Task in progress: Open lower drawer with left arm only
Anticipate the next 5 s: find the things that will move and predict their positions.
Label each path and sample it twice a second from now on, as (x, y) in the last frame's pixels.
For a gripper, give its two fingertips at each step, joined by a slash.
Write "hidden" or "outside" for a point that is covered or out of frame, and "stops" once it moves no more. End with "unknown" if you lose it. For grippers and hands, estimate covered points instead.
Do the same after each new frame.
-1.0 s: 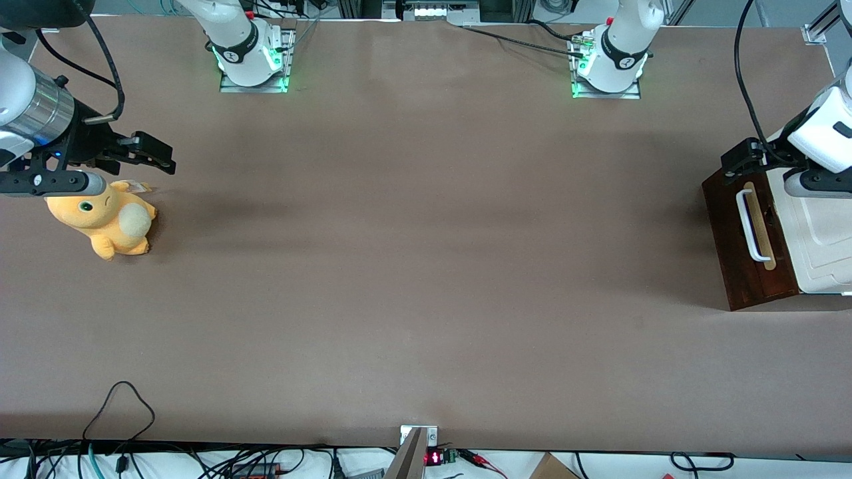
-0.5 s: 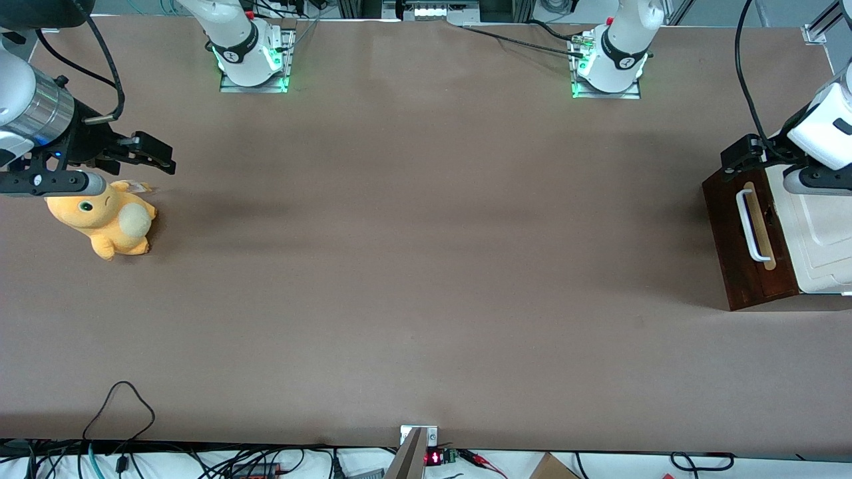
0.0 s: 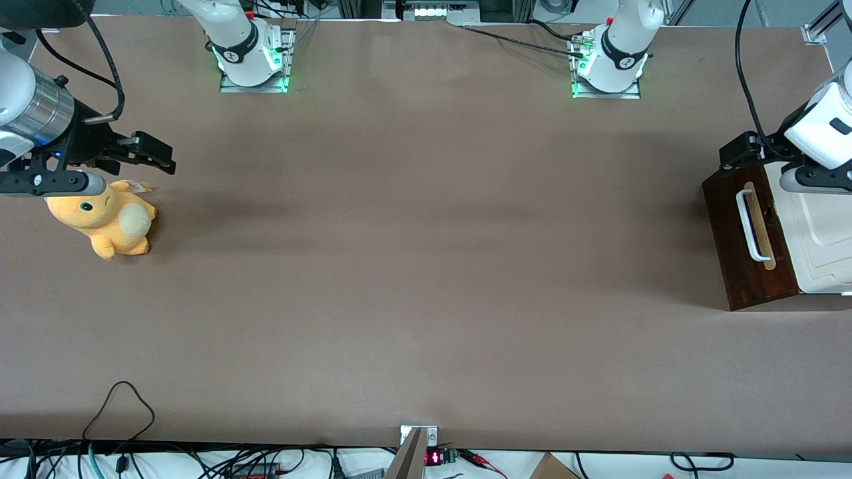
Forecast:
gripper: (723, 172)/(781, 174) (725, 168)/(783, 172) (733, 164)/(799, 162) (715, 170)/(773, 155) (703, 181)/(745, 163) (710, 204)/(745, 194) (717, 219)/(752, 212) (725, 215)/(754, 208) (734, 212)/(758, 205) (745, 210)/(762, 204) (745, 212)/(762, 207)

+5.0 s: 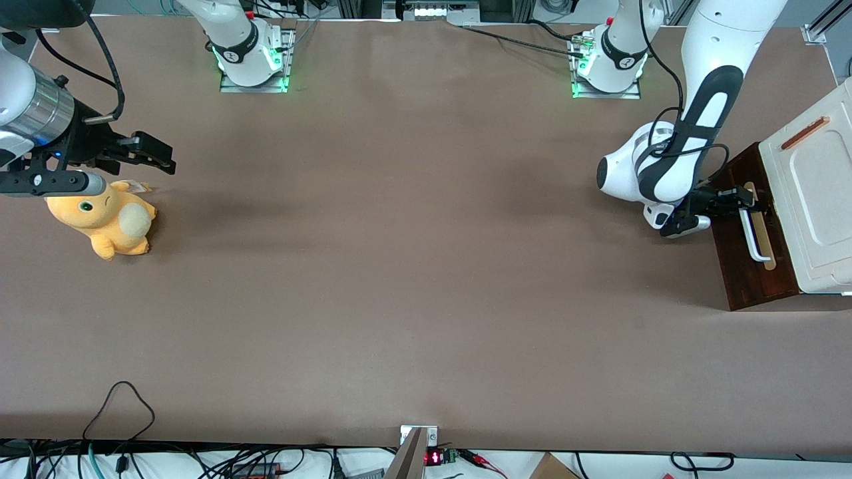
dark wooden drawer with white handle: (796, 228) (796, 228) (796, 228) (793, 228) (778, 228) (759, 228) (750, 228) (744, 229) stops
gripper: (745, 212)/(761, 207) (743, 215)/(756, 211) (748, 214)/(756, 211) (748, 214)/(754, 212) (733, 216)/(740, 214) (708, 219)/(715, 216) (705, 219)/(711, 217) (692, 221)/(699, 219) (654, 228)/(682, 220) (630, 220)/(673, 213) (639, 195)/(690, 187)

